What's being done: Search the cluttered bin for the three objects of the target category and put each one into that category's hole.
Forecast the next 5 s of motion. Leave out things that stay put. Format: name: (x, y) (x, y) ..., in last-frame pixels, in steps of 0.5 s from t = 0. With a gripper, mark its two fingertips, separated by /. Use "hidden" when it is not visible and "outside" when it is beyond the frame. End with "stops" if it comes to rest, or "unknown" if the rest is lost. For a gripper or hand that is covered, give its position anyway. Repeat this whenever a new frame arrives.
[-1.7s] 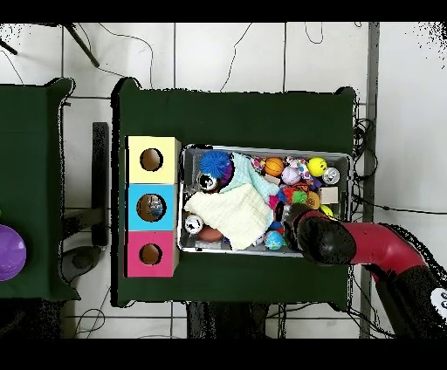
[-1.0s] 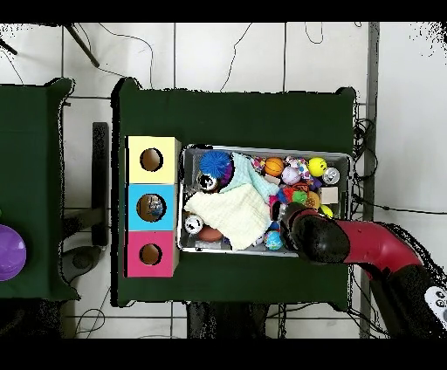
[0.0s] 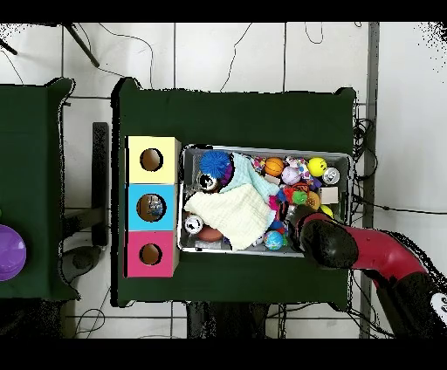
gripper: (284, 201)/(296, 204) (285, 198)/(298, 201) (286, 199)/(298, 203) (282, 205)/(294, 208) (277, 209)/(289, 211) (288, 213)/(299, 216) (285, 212)/(297, 215) (268, 210)/(280, 212) (280, 210)/(291, 213) (286, 212)/(297, 215) (288, 209)/(299, 212)

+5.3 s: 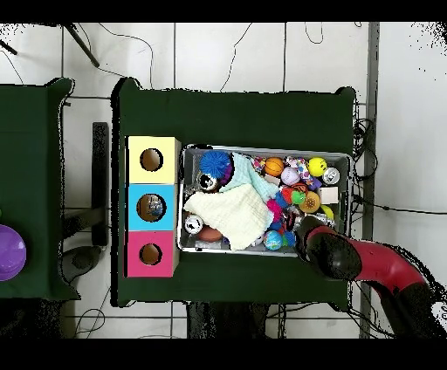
gripper: (290, 211)/(302, 214) (282, 213)/(293, 216) (271, 218)/(282, 220) (276, 223)/(287, 226) (278, 221)/(289, 223) (279, 220)/(291, 223) (286, 218)/(298, 221) (284, 216)/(296, 219) (278, 216)/(290, 218) (282, 217)/(294, 219) (288, 218)/(299, 221)

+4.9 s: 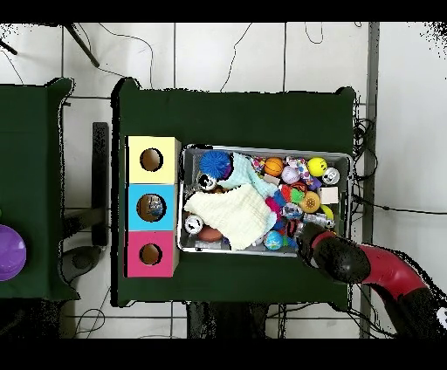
multicoloured spiky caterpillar toy: (284, 196) (284, 196) (284, 196) (284, 196) (283, 196) (280, 198) (276, 200) stops
silver drink can: (292, 212) (291, 212) (291, 212) (290, 213) (289, 214) (283, 217) (279, 219) stops
gripper: (287, 218)/(298, 221) (289, 216)/(300, 219) (294, 212)/(307, 213) (307, 203)/(321, 205) (318, 203)/(330, 205) (290, 216)/(301, 212) (265, 215)/(273, 206) (255, 213)/(263, 203) (258, 206)/(259, 205) (255, 201)/(255, 201) (253, 198)/(253, 198)

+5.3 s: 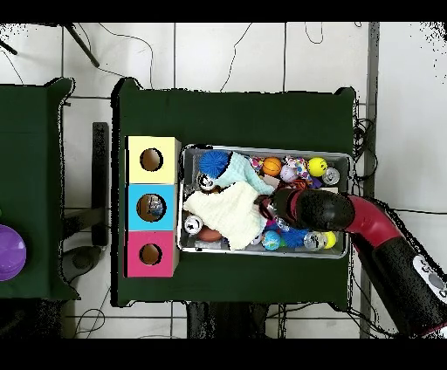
gripper: (257, 198)/(257, 198) (269, 208)/(269, 208) (275, 218)/(275, 218) (266, 216)/(266, 216) (267, 214)/(267, 214) (273, 213)/(273, 213) (278, 211)/(278, 211) (280, 210)/(290, 202) (286, 205)/(296, 197) (283, 205)/(293, 198) (274, 204)/(284, 197)

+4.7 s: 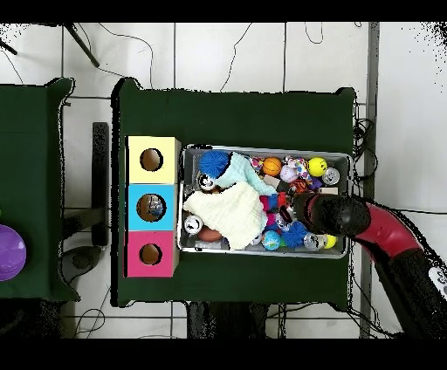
gripper: (277, 206)/(287, 199) (274, 202)/(284, 195) (279, 203)/(289, 196) (278, 205)/(288, 197) (279, 204)/(289, 196) (279, 204)/(289, 196) (276, 199)/(286, 192) (272, 193)/(282, 186) (273, 193)/(282, 186) (283, 197)/(293, 190) (299, 211)/(309, 204)

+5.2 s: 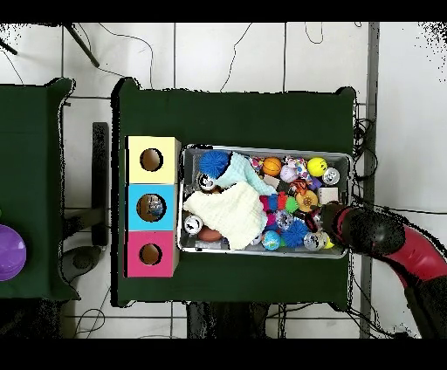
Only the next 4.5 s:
gripper: (301, 212)/(312, 206) (290, 215)/(302, 208) (276, 230)/(286, 223) (272, 231)/(283, 224) (273, 230)/(284, 223) (281, 228)/(292, 221) (294, 224)/(306, 218) (281, 229)/(292, 222) (267, 230)/(278, 223) (270, 226)/(281, 220)

